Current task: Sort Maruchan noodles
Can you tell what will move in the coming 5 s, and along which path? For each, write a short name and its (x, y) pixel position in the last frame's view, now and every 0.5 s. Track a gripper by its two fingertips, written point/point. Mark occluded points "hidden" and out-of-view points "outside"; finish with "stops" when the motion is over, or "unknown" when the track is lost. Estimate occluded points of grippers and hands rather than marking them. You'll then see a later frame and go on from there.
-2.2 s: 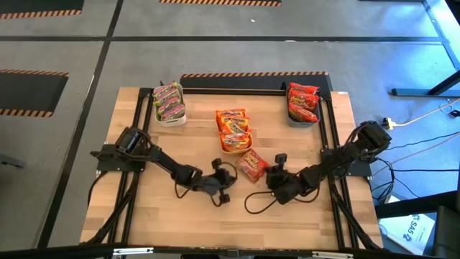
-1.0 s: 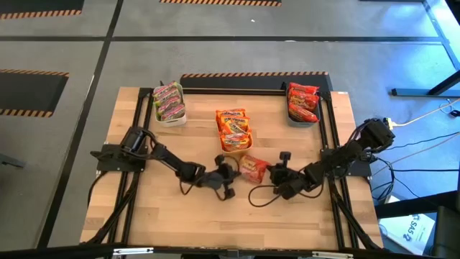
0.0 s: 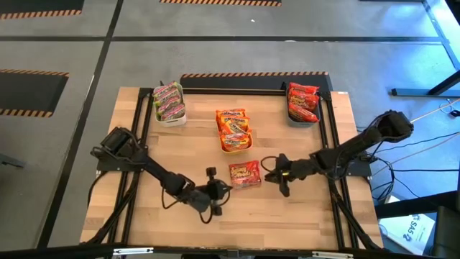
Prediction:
robot's left gripper: (232, 188)/(232, 188) (235, 181)/(235, 181) (233, 177)/(233, 177) (232, 176)/(232, 177) (232, 177)/(232, 177) (232, 179)/(232, 179) (232, 178)/(233, 179) (233, 178)/(233, 179) (233, 175)/(234, 180) (221, 174)/(223, 184) (216, 178)/(217, 188)
robot's right gripper: (264, 180)/(264, 178) (261, 177)/(265, 166) (257, 180)/(263, 170) (249, 187)/(254, 176) (247, 184)/(252, 173) (247, 187)/(251, 176) (246, 185)/(250, 177) (245, 178)/(249, 172) (247, 178)/(249, 174) stops

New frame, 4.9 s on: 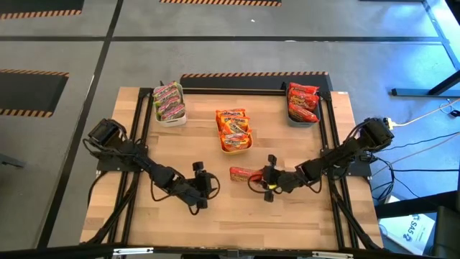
red noodle packet: (246, 176) (245, 174) (244, 175) (241, 181) (239, 184) (239, 184) (237, 187) (237, 187) (237, 187) (242, 181) (270, 154)
robot's left gripper: (216, 178)/(217, 188) (218, 177)/(220, 187) (219, 176)/(221, 189) (227, 175)/(229, 188) (235, 180)/(235, 192) (236, 183)/(236, 190) (232, 184)/(232, 192) (232, 185)/(232, 193) (232, 186)/(232, 194) (232, 182)/(233, 191) (229, 183)/(230, 194)
robot's right gripper: (251, 179)/(251, 174) (250, 178)/(250, 173) (249, 179)/(250, 174) (245, 185)/(245, 179) (244, 189)/(244, 183) (244, 188)/(244, 180) (253, 189)/(253, 174) (238, 189)/(238, 174) (235, 194)/(234, 182) (235, 191)/(234, 186) (258, 168)/(259, 163)

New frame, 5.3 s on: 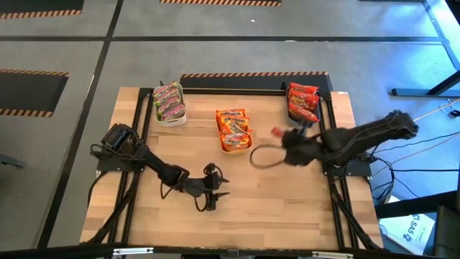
red noodle packet: (287, 137) (296, 119) (305, 101) stops
robot's left gripper: (229, 183)/(230, 193) (229, 182)/(230, 193) (229, 182)/(230, 192) (229, 182)/(230, 192) (229, 182)/(230, 192) (230, 182)/(230, 192) (226, 175)/(226, 184) (210, 165)/(210, 165) (193, 149)/(193, 150) (189, 147)/(189, 147) (184, 145)/(184, 145)
robot's right gripper: (282, 139)/(284, 135) (298, 117)/(300, 113) (300, 113)/(302, 109) (299, 116)/(301, 112) (300, 118)/(302, 114) (304, 118)/(310, 109) (275, 126)/(278, 118) (268, 146)/(268, 145) (283, 143)/(283, 142) (292, 138)/(292, 138) (289, 138)/(289, 138)

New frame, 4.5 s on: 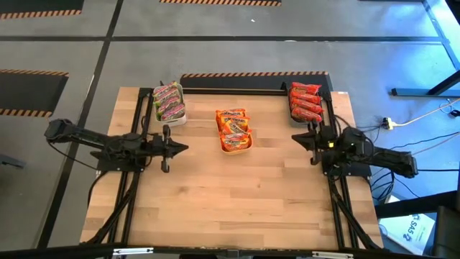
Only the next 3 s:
robot's left gripper: (189, 147)/(189, 147) (184, 145)/(184, 145) (180, 142)/(180, 142) stops

